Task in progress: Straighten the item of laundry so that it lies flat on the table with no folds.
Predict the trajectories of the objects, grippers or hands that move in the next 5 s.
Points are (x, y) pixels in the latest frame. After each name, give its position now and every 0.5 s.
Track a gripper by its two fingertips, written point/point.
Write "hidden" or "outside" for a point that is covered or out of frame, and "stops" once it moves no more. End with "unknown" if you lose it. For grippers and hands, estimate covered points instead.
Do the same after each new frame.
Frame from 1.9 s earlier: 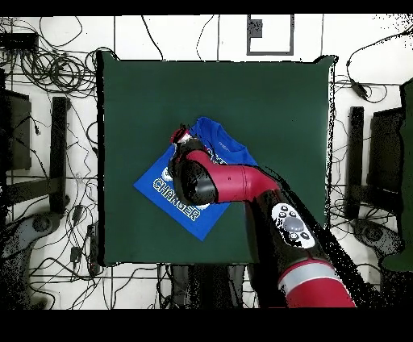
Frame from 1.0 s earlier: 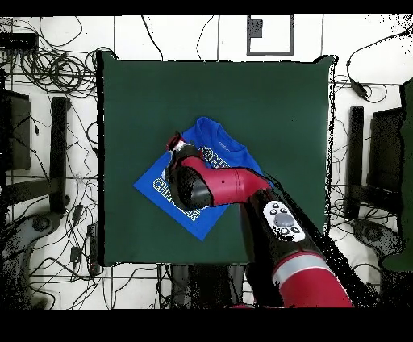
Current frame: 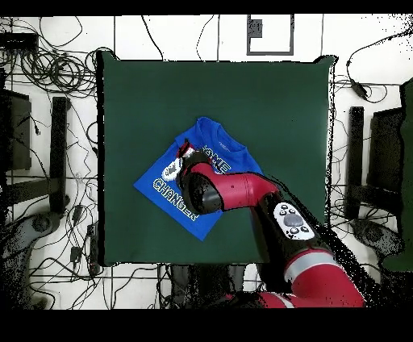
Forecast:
gripper: (191, 138)/(200, 145) (190, 139)/(199, 146) (188, 138)/(197, 145) (188, 136)/(198, 143) (191, 139)/(201, 145) (187, 149)/(196, 155) (186, 148)/(195, 154) (186, 148)/(196, 153) (190, 141)/(199, 147) (187, 134)/(196, 140) (195, 132)/(204, 139)

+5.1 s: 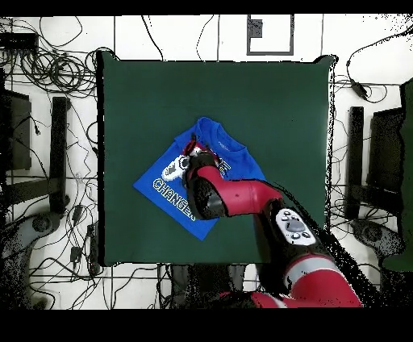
gripper: (198, 132)/(207, 139) (230, 136)/(238, 143) (213, 137)/(222, 144) (198, 141)/(208, 147) (196, 143)/(205, 149) (191, 148)/(201, 154) (192, 148)/(201, 153) (192, 147)/(201, 153) (199, 147)/(199, 147) (203, 143)/(203, 143) (202, 138)/(202, 138)

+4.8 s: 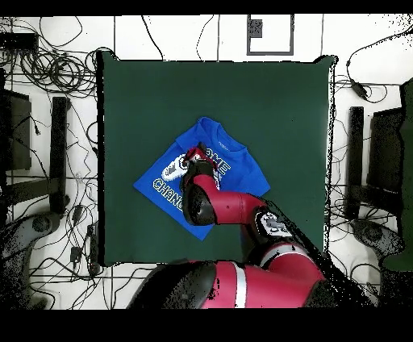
gripper: (204, 141)/(204, 141) (195, 133)/(195, 133) (194, 131)/(194, 131) (196, 128)/(203, 136) (196, 127)/(203, 136) (206, 128)/(214, 137) (213, 135)/(220, 143) (205, 135)/(213, 143) (206, 136)/(213, 143) (203, 141)/(210, 149) (201, 144)/(208, 152)

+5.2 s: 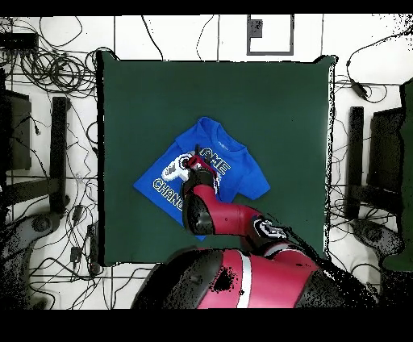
gripper: (201, 144)/(208, 152) (201, 144)/(208, 151) (202, 143)/(209, 151) (200, 142)/(207, 149) (198, 139)/(205, 147) (198, 139)/(205, 146) (200, 141)/(200, 141) (199, 141)/(199, 141) (199, 141)/(199, 141) (199, 140)/(199, 140) (198, 137)/(198, 137)

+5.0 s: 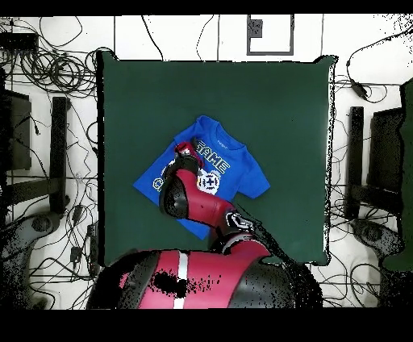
gripper: (198, 137)/(198, 137) (195, 134)/(195, 134) (195, 134)/(195, 134) (195, 133)/(195, 133) (191, 130)/(191, 130) (187, 126)/(187, 126) (188, 123)/(188, 123) (184, 116)/(189, 126) (186, 112)/(191, 122) (183, 108)/(188, 118) (183, 104)/(188, 114)

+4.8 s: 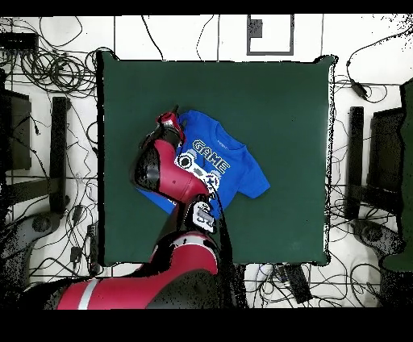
gripper: (183, 105)/(188, 116) (178, 101)/(183, 112) (173, 96)/(177, 107) (172, 100)/(176, 111) (168, 102)/(172, 113) (152, 96)/(157, 109) (166, 92)/(172, 105) (178, 99)/(183, 112) (172, 102)/(178, 114) (179, 103)/(186, 115) (183, 111)/(190, 122)

